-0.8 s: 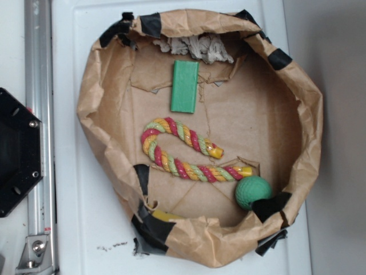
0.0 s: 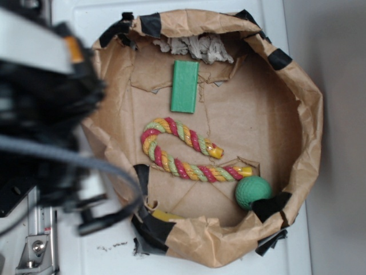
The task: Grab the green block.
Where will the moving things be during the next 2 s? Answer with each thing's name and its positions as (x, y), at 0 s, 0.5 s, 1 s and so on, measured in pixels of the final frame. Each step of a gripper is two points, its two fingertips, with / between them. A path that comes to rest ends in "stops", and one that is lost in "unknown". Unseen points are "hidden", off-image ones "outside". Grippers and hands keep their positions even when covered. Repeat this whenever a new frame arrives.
black robot gripper: (20, 135)/(86, 140) (127, 103)/(192, 110) (154, 89)/(206, 100) (169, 83)/(203, 96) (176, 84)/(204, 95)

